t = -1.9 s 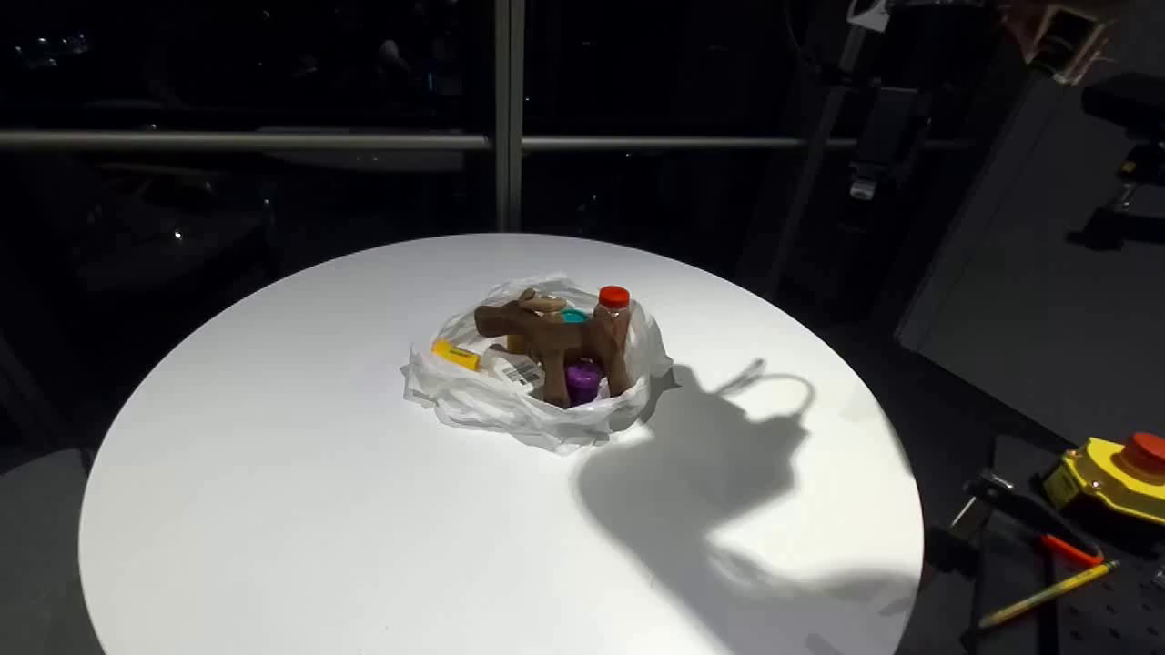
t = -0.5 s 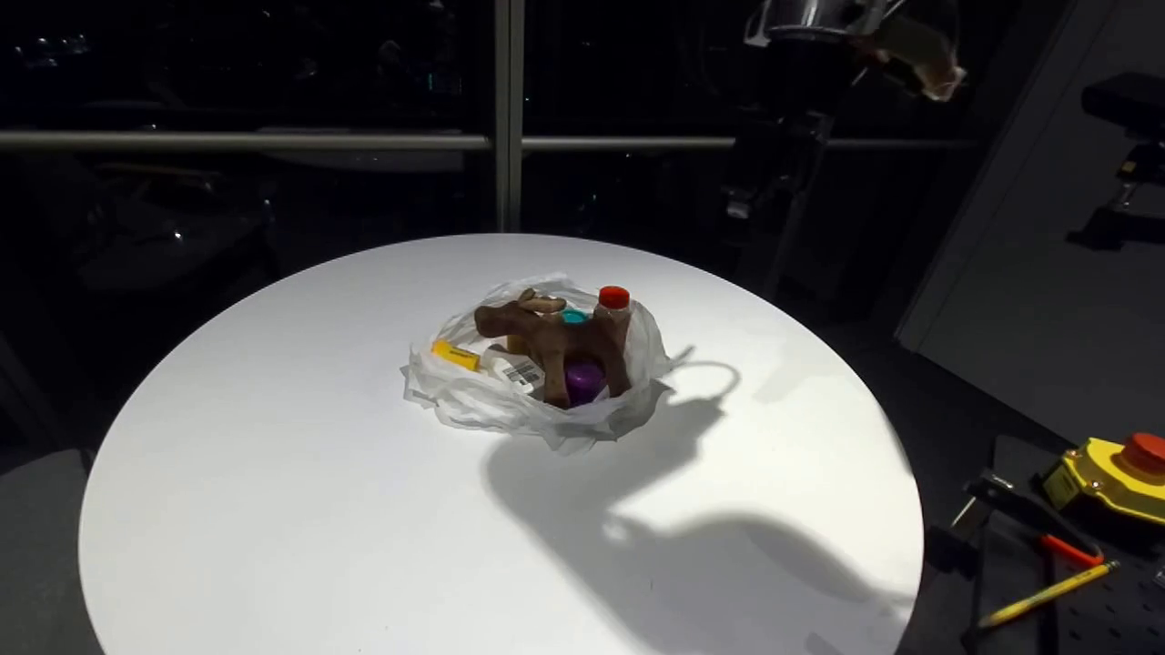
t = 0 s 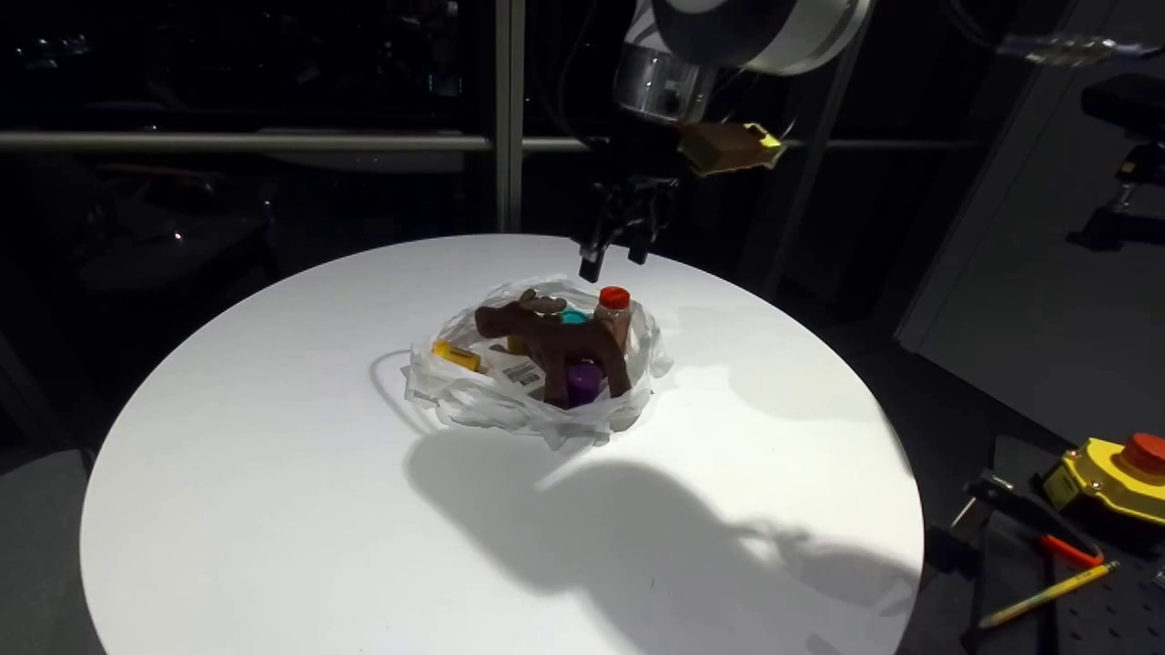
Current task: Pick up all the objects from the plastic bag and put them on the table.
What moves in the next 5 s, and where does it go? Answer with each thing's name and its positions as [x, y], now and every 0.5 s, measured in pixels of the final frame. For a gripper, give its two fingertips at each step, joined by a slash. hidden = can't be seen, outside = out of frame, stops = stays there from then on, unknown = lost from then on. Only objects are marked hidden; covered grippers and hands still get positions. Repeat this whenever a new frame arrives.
brown plush moose: [555, 342] [555, 342] [559, 325] [562, 306] [566, 287] [662, 231] [734, 260] [754, 328] [737, 333] stops
gripper: [634, 262]/[590, 279] [575, 292]/[531, 312] [563, 318]/[524, 339] [550, 326]/[534, 334] [542, 266]/[536, 268] [632, 198]/[626, 199] [716, 238]/[710, 238] [738, 308]/[732, 310] [744, 281]/[716, 288] [681, 246]/[636, 253] [660, 258]/[624, 270]

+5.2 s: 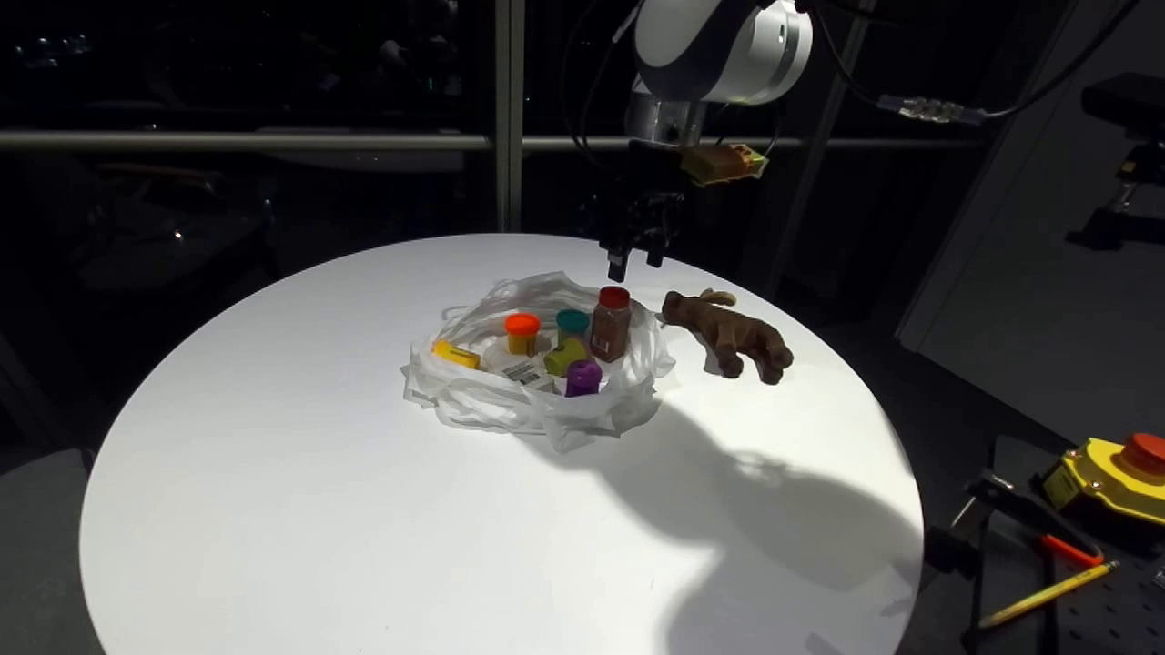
gripper: [655, 266]/[620, 280] [641, 279]/[608, 296] [632, 287]/[602, 305] [621, 293]/[605, 304] [619, 272]/[603, 284] [629, 291]/[614, 304] [620, 298]/[602, 309] [617, 294]/[589, 306] [613, 277]/[568, 293] [624, 274]/[575, 288] [635, 288]/[582, 300]

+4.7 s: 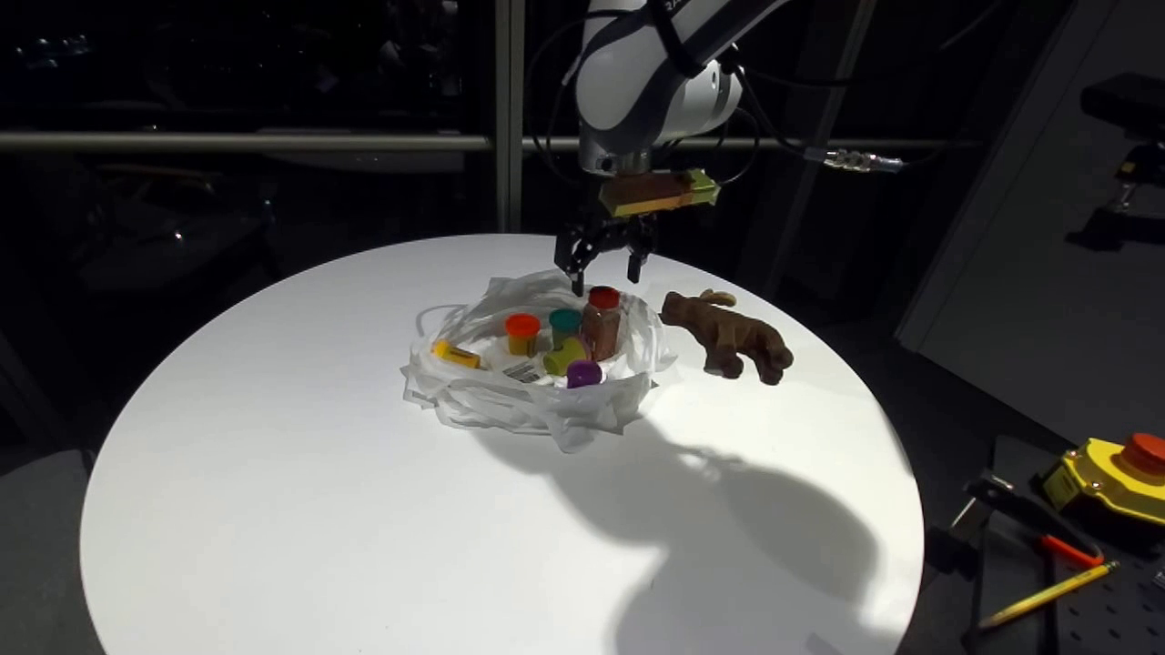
spice bottle with red cap: [601, 324] [601, 324] [601, 324] [601, 324] [601, 324] [601, 324] [600, 324] [598, 324] [602, 291] [641, 269] [687, 276]
gripper: [633, 279]/[582, 293] [635, 292]/[581, 303] [639, 300]/[583, 305] [636, 308]/[581, 312] [636, 309]/[587, 320] [625, 300]/[579, 315] [618, 297]/[579, 311] [609, 300]/[587, 310] [607, 275]/[584, 284] [658, 221]/[632, 225] [712, 257]/[686, 259]

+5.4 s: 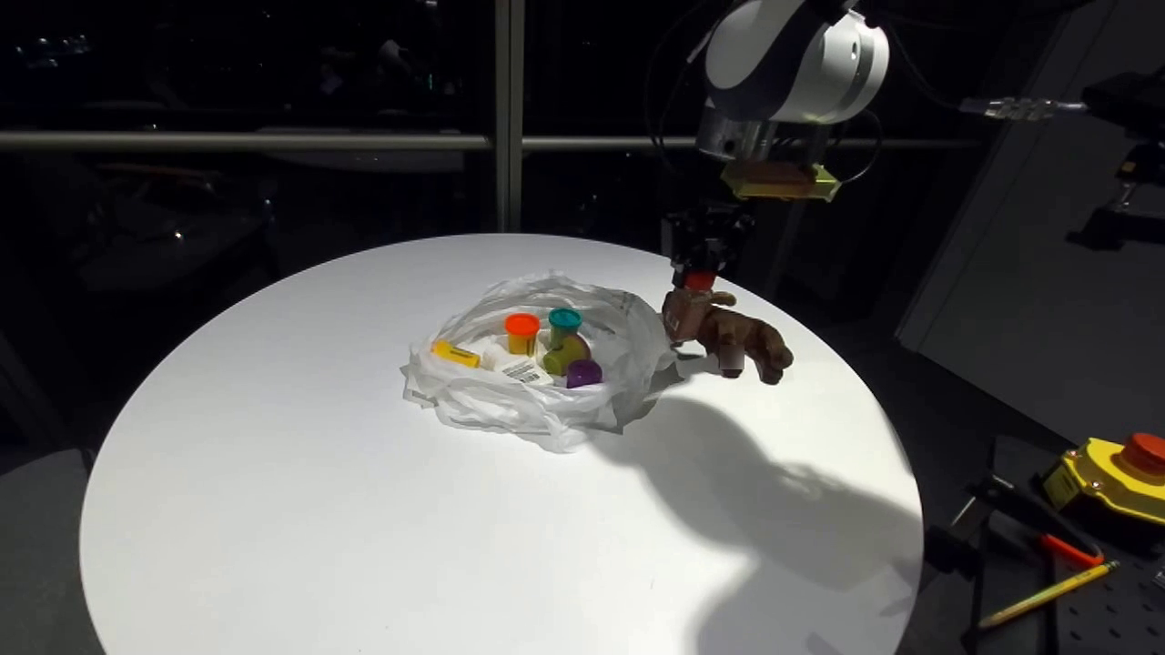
gripper: [708, 284]/[682, 287] [704, 287]/[679, 290] [710, 276]/[666, 280] [691, 256]/[644, 259] [624, 256]/[572, 262] [602, 295]/[552, 305] [601, 314]/[556, 328] [595, 309]/[552, 323] [599, 315]/[556, 329] [593, 330]/[560, 342] [577, 325]/[556, 334]

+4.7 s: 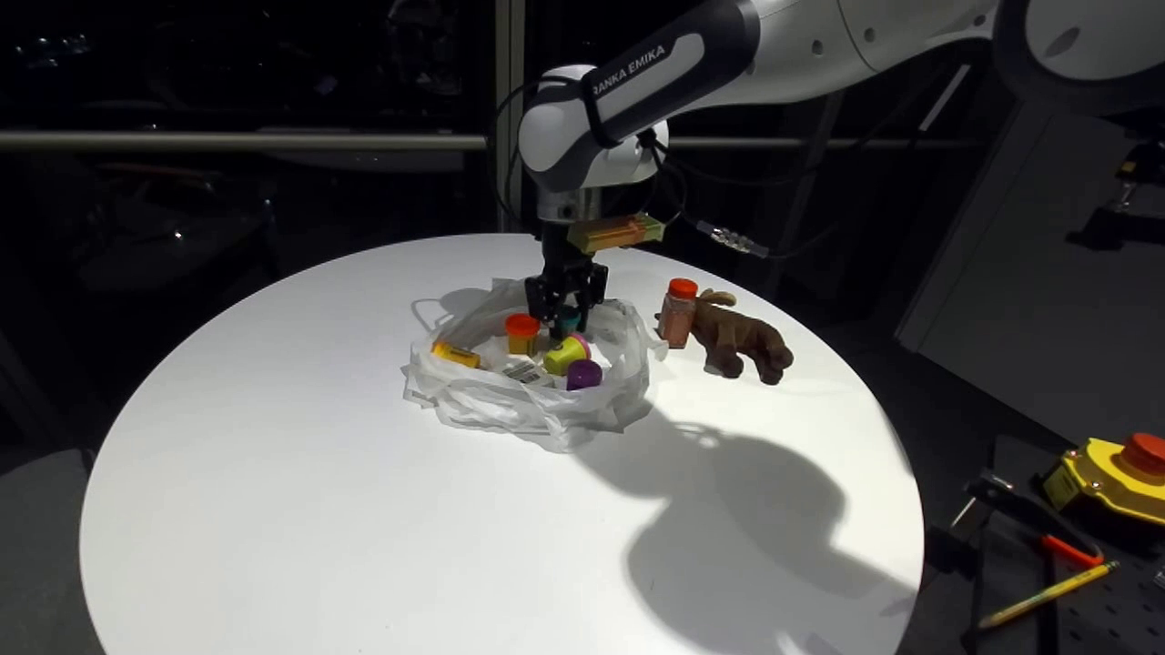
play-dough tub with teal lid: [566, 327] [554, 310] [561, 267] [600, 293] [657, 322] [712, 349] [719, 338] [726, 327] [733, 314] [731, 325] [723, 346]
gripper: [583, 332]/[560, 340] [571, 319]/[551, 327] [580, 273]/[558, 279] [617, 297]/[594, 303] [657, 329]/[633, 336] [733, 357]/[708, 363] [775, 421]/[751, 431] [745, 349]/[721, 354] [753, 318]/[730, 321] [750, 330]/[729, 335] [741, 353]/[721, 359]

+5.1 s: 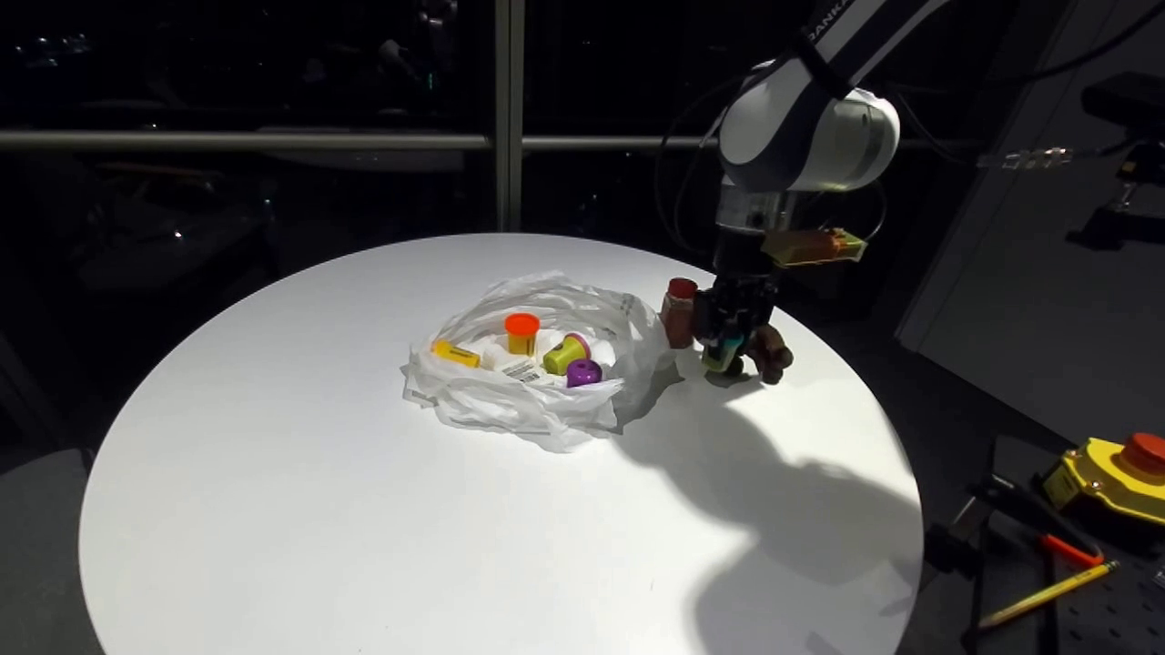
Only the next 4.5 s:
gripper: [739, 357]/[718, 362] [736, 364]/[709, 373] [731, 346]/[690, 359] [688, 298]/[643, 314] [643, 275]/[597, 291] [613, 290]/[570, 309] [586, 290]/[544, 310] [569, 303]/[528, 324] [560, 319]/[520, 340] [548, 329]/[514, 347]

